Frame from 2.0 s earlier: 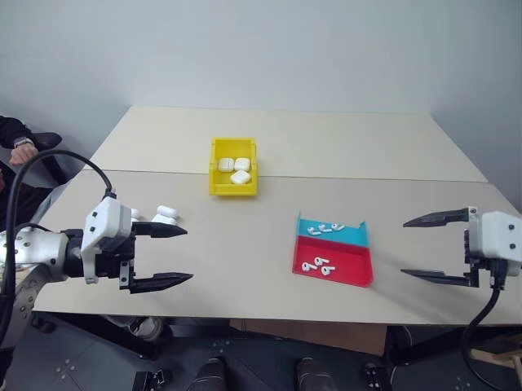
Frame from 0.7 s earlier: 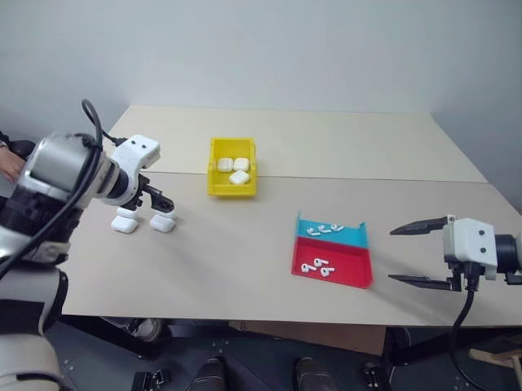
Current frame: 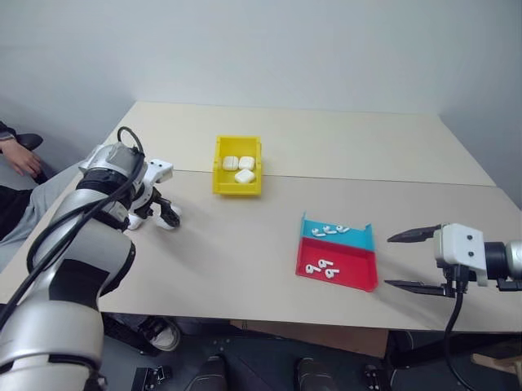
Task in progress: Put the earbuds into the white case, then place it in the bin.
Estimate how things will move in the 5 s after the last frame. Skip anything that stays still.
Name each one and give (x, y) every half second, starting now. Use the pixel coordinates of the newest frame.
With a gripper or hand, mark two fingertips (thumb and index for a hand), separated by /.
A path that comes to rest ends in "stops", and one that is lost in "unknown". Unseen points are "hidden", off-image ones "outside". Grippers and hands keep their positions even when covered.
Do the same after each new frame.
white earbud case: (168, 218) (171, 217) (171, 217) (172, 216) (210, 174) (246, 220) (248, 242) stops
left gripper: (148, 218)/(178, 225) (155, 218)/(184, 223) (160, 220)/(188, 226) (162, 219)/(181, 226) (201, 173)/(219, 189) (236, 209)/(258, 237) (238, 230)/(261, 259) (237, 234)/(259, 261) stops
right gripper: (387, 239)/(384, 281) (388, 243)/(385, 284) (391, 239)/(387, 279) (393, 238)/(387, 278) (389, 224)/(383, 266) (366, 230)/(372, 272) (338, 248)/(343, 277) (327, 256)/(332, 278) (325, 259)/(330, 278) (323, 261)/(329, 279) (322, 263)/(327, 279)
human hand on the right: (21, 173)/(34, 177) (43, 170)/(56, 173) (54, 173)/(67, 177) (53, 171)/(66, 174) (46, 176)/(60, 179) (41, 182)/(54, 186) (43, 180)/(56, 184) (45, 180)/(58, 185) (43, 179)/(56, 184) stops
human hand on the left: outside (9, 173)/(11, 183) (7, 188)/(21, 179) (10, 187)/(23, 181) (6, 191)/(18, 187) (3, 193)/(13, 191) stops

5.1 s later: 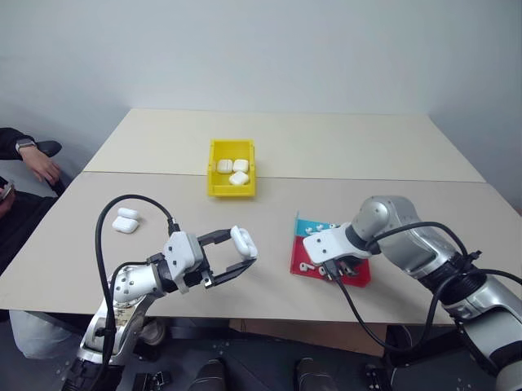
white earbud case: (244, 243) (244, 243) (255, 240) (274, 236) (293, 231) (294, 235) (292, 235) (292, 238) (286, 241) (269, 247) (270, 257)
white earbud: (325, 270) (325, 272) (323, 247) (321, 204) (318, 162) (307, 203) (294, 218) (296, 224) (290, 231) (270, 237) (271, 246)
left gripper: (235, 233)/(256, 259) (235, 233)/(256, 259) (246, 230)/(268, 259) (266, 224)/(289, 259) (285, 218)/(309, 258) (285, 221)/(310, 263) (285, 221)/(309, 264) (284, 224)/(309, 267) (279, 226)/(301, 267) (262, 234)/(280, 268) (261, 243)/(283, 278)
right gripper: (321, 263)/(327, 279) (323, 268)/(326, 279) (320, 242)/(322, 254) (316, 199)/(316, 212) (312, 155)/(310, 170) (299, 194)/(299, 212) (288, 209)/(289, 226) (292, 214)/(292, 235) (305, 211)/(306, 243) (335, 202)/(338, 223) (335, 211)/(339, 229)
human hand on the right: (41, 180)/(53, 184) (41, 180)/(53, 184) (41, 179)/(53, 183) (41, 178)/(54, 182) (42, 177)/(55, 181) (42, 178)/(55, 182) (42, 178)/(55, 182) (41, 176)/(53, 180) (34, 170)/(43, 172) (16, 162)/(27, 165) (19, 162)/(29, 165)

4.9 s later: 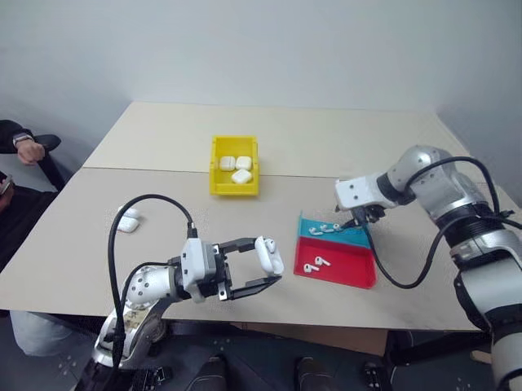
white earbud case: (269, 256) (272, 260) (271, 261) (271, 263) (271, 263) (272, 262) (272, 251) (274, 233) (286, 207) stops
white earbud: (271, 245) (272, 249) (272, 251) (272, 253) (273, 252) (273, 252) (274, 240) (275, 221) (287, 197) stops
white earbud: (338, 227) (334, 226) (333, 226) (331, 226) (331, 226) (330, 226) (328, 201) (323, 158) (321, 170) (307, 191) (299, 206)
left gripper: (261, 242)/(282, 277) (263, 245)/(285, 280) (263, 248)/(284, 282) (263, 249)/(284, 283) (263, 249)/(284, 283) (263, 249)/(285, 283) (264, 238)/(286, 272) (265, 219)/(288, 253) (277, 198)/(302, 230) stops
right gripper: (336, 209)/(340, 228) (331, 218)/(335, 234) (330, 221)/(334, 236) (329, 222)/(333, 236) (329, 222)/(332, 234) (329, 222)/(331, 232) (325, 196)/(327, 206) (320, 153)/(320, 164) (323, 163)/(317, 176) (308, 185)/(302, 197) (299, 200)/(293, 211)
human hand on the right: (20, 161)/(29, 165) (17, 165)/(27, 168) (0, 158)/(7, 157) (0, 162)/(4, 162) (0, 161)/(4, 161) (0, 160)/(3, 159) (2, 156)/(7, 155) (4, 153)/(13, 154) (1, 158)/(9, 159) (6, 157)/(14, 158) (16, 154)/(24, 156)
human hand on the left: (2, 184)/(13, 185) (2, 187)/(11, 188) (1, 190)/(7, 191) (0, 192)/(4, 195) (0, 192)/(4, 194) (0, 192)/(3, 194) (1, 190)/(8, 191) (4, 189)/(15, 187) (1, 191)/(10, 192) (2, 190)/(12, 190) (4, 187)/(16, 186)

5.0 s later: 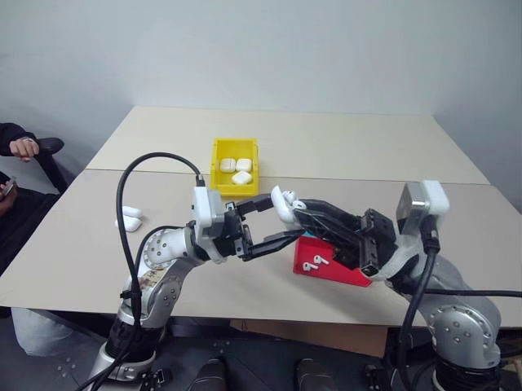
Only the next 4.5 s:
white earbud case: (288, 208) (294, 215) (302, 224) (308, 232) (299, 210) (291, 187) (274, 152) hidden (234, 173) (232, 174)
white earbud: (299, 206) (304, 216) (310, 228) (314, 238) hidden hidden hidden hidden hidden hidden
left gripper: (280, 199)/(305, 231) (287, 203)/(309, 237) (295, 209)/(313, 244) (300, 213)/(316, 249) (292, 195)/(308, 226) (283, 176)/(301, 203) (259, 148)/(280, 165) (235, 165)/(257, 169) (241, 147)/(270, 160) (205, 200)/(221, 235)
right gripper: (299, 200)/(293, 211) (296, 203)/(291, 212) (292, 205)/(289, 212) (285, 212)/(285, 217) (296, 205)/(296, 209) (307, 199)/(307, 202) (314, 197)/(313, 201) (312, 207)/(312, 209) (325, 221)/(325, 223) (400, 232)/(399, 235)
human hand on the right: (16, 154)/(24, 156) (16, 155)/(24, 158) (17, 156)/(25, 160) (20, 155)/(26, 159) (19, 152)/(26, 155) (19, 150)/(25, 151) (13, 144)/(21, 147) (21, 143)/(27, 147) (15, 143)/(23, 149) (11, 151)/(22, 156)
human hand on the left: (4, 187)/(16, 186) (3, 187)/(16, 186) (3, 186)/(16, 185) (5, 184)/(18, 182) (9, 185)/(22, 181) (13, 185)/(27, 181) (15, 185)/(28, 180) (14, 183)/(28, 178) (6, 188)/(20, 181) (4, 185)/(17, 183)

